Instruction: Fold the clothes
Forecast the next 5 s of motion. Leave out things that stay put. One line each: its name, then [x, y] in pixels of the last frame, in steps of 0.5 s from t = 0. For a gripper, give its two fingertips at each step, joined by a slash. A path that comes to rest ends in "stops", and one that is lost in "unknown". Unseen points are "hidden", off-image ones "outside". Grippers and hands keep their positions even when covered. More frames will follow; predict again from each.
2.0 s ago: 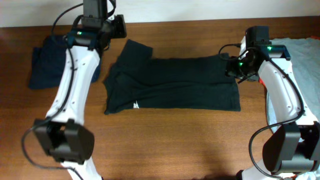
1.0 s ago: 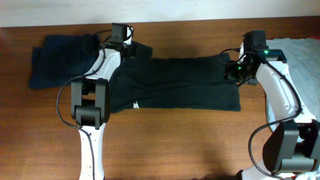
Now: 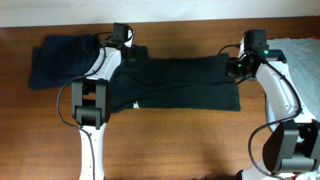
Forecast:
robot's left gripper: [126, 53]/[130, 54] [125, 53]/[128, 53] [125, 53]/[128, 53] [126, 49]/[127, 50] [123, 44]/[123, 44] [121, 46]/[121, 46] [121, 46]/[121, 46] [121, 47]/[121, 47] [121, 47]/[121, 47] [120, 47]/[120, 47] [116, 51]/[117, 52]
robot's right gripper: [227, 71]/[241, 73] [222, 52]/[236, 52] [220, 58]/[232, 59] [227, 57]/[227, 57] [226, 57]/[226, 57] [221, 52]/[232, 52] [218, 51]/[229, 51] [217, 55]/[227, 55] [220, 54]/[220, 54] [222, 53]/[222, 53] [226, 54]/[226, 54]

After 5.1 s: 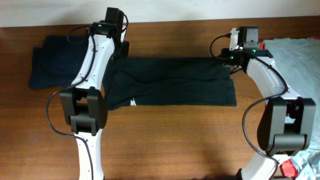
dark green T-shirt: [168, 82] [166, 88] [166, 91] [167, 92] stops
robot's left gripper: [116, 54]/[117, 54] [115, 64]/[115, 64] [113, 72]/[114, 72] [113, 82]/[113, 82] [112, 86]/[112, 86] [112, 88]/[112, 88] [113, 93]/[113, 93] [112, 98]/[112, 98] [100, 86]/[117, 88] [107, 70]/[120, 70] [112, 71]/[123, 71]
robot's right gripper: [226, 56]/[226, 56] [226, 73]/[226, 73] [227, 85]/[227, 85] [228, 88]/[228, 88] [228, 90]/[228, 90] [227, 92]/[227, 92] [227, 97]/[228, 97] [227, 97]/[228, 97] [222, 97]/[236, 97] [222, 83]/[225, 83] [222, 87]/[225, 87]

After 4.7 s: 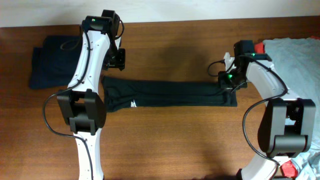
robot's left gripper: [108, 69]/[120, 69] [115, 78]/[126, 78] [115, 79]/[127, 79] [112, 79]/[130, 78] [114, 70]/[132, 69] [114, 62]/[135, 61] stops
robot's right gripper: [220, 86]/[223, 86] [225, 86]/[229, 86] [224, 79]/[229, 79] [191, 75]/[194, 75] [170, 83]/[173, 82] [163, 88]/[166, 87] [158, 98]/[160, 98] [159, 107]/[160, 107] [172, 96]/[173, 95] [179, 98]/[180, 98] [181, 104]/[183, 105]

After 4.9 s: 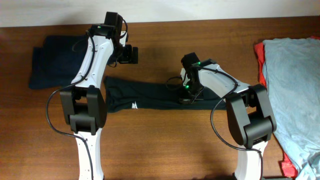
dark green T-shirt: [169, 96] [169, 97] [170, 98] [170, 98] [170, 98] [170, 98] [170, 98] [170, 98] [170, 98] [170, 98] [180, 98]
robot's right gripper: [181, 104]/[182, 104] [179, 108]/[181, 108] [178, 110]/[180, 110] [197, 96]/[200, 96] [221, 105]/[224, 105] [232, 107]/[236, 108] [234, 101]/[239, 102] [231, 91]/[243, 95] [228, 97]/[240, 100] [228, 98]/[233, 100] [237, 99]/[237, 99]

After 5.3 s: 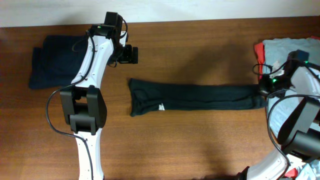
dark green T-shirt: [194, 97] [202, 94] [187, 96] [180, 96] stops
robot's right gripper: [257, 91]/[257, 92] [263, 79]/[263, 79] [224, 78]/[224, 78] [200, 79]/[200, 79] [194, 83]/[194, 83] [182, 85]/[193, 83] [195, 86]/[202, 86] [213, 80]/[220, 80] [208, 85]/[215, 85] [207, 81]/[216, 81] [224, 85]/[234, 86]

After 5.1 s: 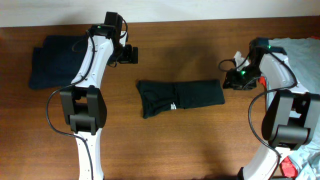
dark green T-shirt: [179, 96] [180, 96] [185, 95] [193, 94] [198, 93] [187, 94] [177, 95] [173, 95] [168, 96] stops
robot's right gripper: [223, 87]/[232, 89] [215, 95]/[219, 95] [231, 87]/[232, 87] [244, 78]/[244, 78] [215, 79]/[216, 79] [189, 86]/[189, 86] [175, 86]/[175, 85] [165, 88]/[165, 88] [156, 97]/[156, 97] [146, 101]/[155, 93] [167, 81]/[185, 73]

